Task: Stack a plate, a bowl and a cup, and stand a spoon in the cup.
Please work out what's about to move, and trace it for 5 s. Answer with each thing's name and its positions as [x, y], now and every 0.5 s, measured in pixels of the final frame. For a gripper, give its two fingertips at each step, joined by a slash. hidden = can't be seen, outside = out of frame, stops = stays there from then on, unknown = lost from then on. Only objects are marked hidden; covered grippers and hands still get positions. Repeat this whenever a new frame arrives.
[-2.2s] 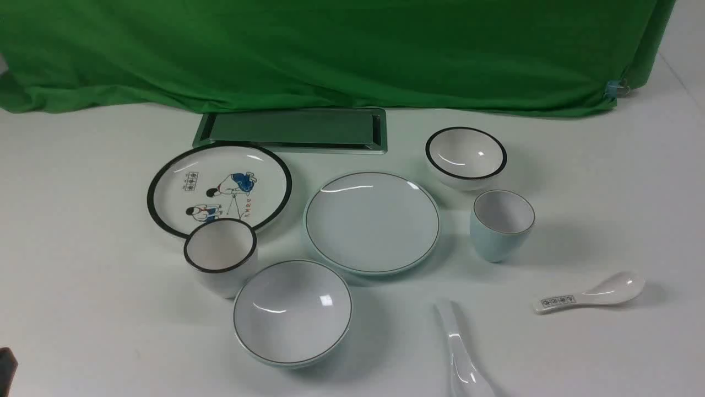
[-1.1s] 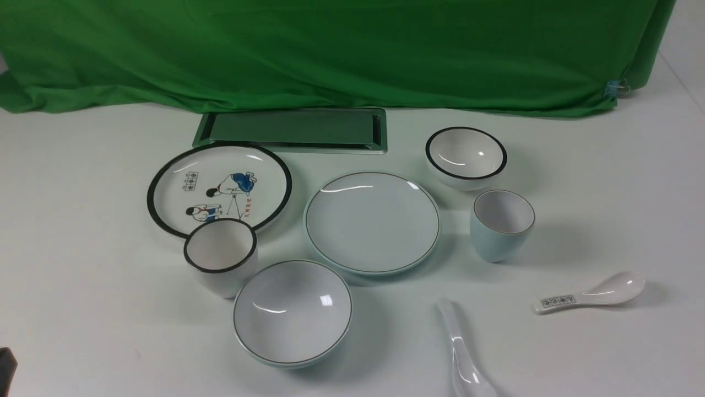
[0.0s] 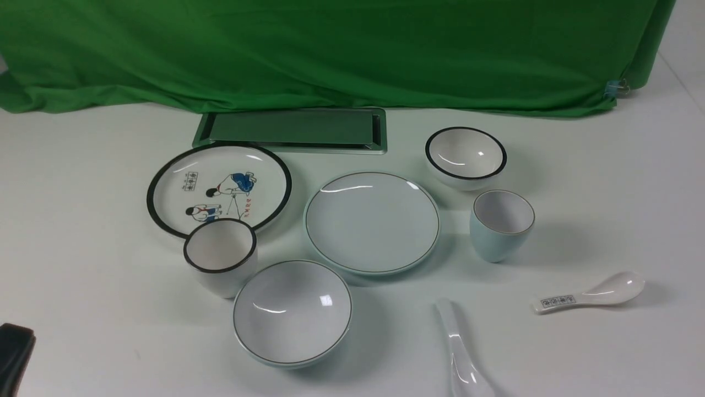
pale blue bowl: [292, 314] [292, 314] [292, 314] [292, 314] [307, 279] [348, 202] [384, 184] [374, 201] stops
pale blue cup: [502, 225] [502, 225] [502, 225] [502, 225] [502, 225] [502, 225] [502, 225] [502, 225] [459, 204] [416, 182] [373, 161]
robot's left gripper: [19, 335]/[19, 335] [18, 288]/[18, 288] [151, 368]/[164, 373] [213, 326]/[262, 328] [246, 325]/[249, 325] [313, 181]/[315, 181] [341, 180]/[343, 180] [332, 190]/[344, 191] [283, 51]/[317, 62] [238, 112]/[238, 112] [183, 226]/[183, 226]
robot's right gripper: outside outside [649, 312]/[650, 311] [613, 327]/[615, 324] [609, 318]/[613, 314] [609, 319]/[613, 315] [611, 319]/[615, 315] [563, 212]/[577, 202] [521, 197]/[556, 185] [515, 219]/[521, 216] [387, 154]/[392, 151]

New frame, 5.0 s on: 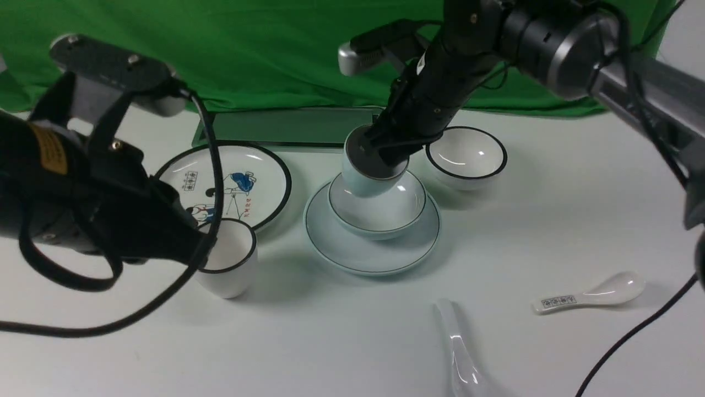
pale blue cup: [373, 161] [377, 181] [380, 188] stops
plain white ceramic spoon: [464, 356] [464, 356] [464, 356] [464, 356] [479, 360] [440, 238] [373, 81] [365, 136] [369, 154] stops
robot's left gripper: [183, 226]/[183, 226] [183, 213]/[183, 213] [177, 219]/[177, 219] [179, 217]/[179, 217] [179, 216]/[179, 216] [180, 213]/[180, 213] [183, 211]/[183, 211] [194, 209]/[194, 209] [189, 193]/[189, 193] [63, 262]/[63, 262] outside
robot's right gripper: [387, 154]/[392, 151] [392, 185]/[400, 181] [395, 132]/[428, 115] [468, 295]/[500, 271] [432, 325]/[461, 306] [413, 216]/[424, 206] [340, 35]/[355, 27] [337, 93]/[350, 85] [345, 101]/[365, 88] [431, 24]/[433, 23] [603, 68]/[606, 66]

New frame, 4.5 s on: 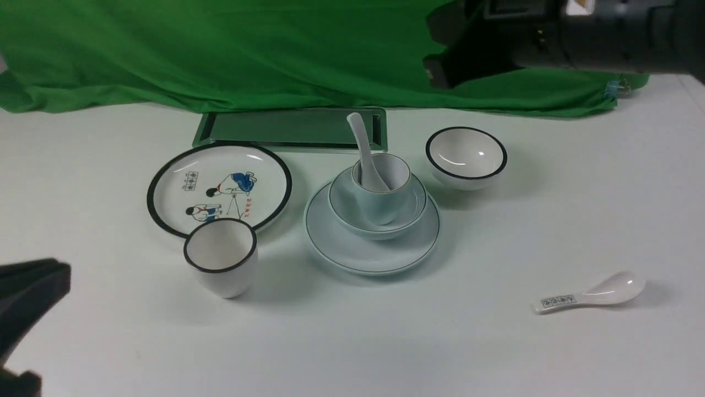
robot's left gripper: [58, 270]/[58, 270] outside outside outside outside outside outside outside outside [15, 360]/[15, 360] [11, 360]/[12, 360]
robot's right gripper: [437, 24]/[439, 23] [619, 71]/[622, 69] [702, 78]/outside outside outside outside outside outside outside stops

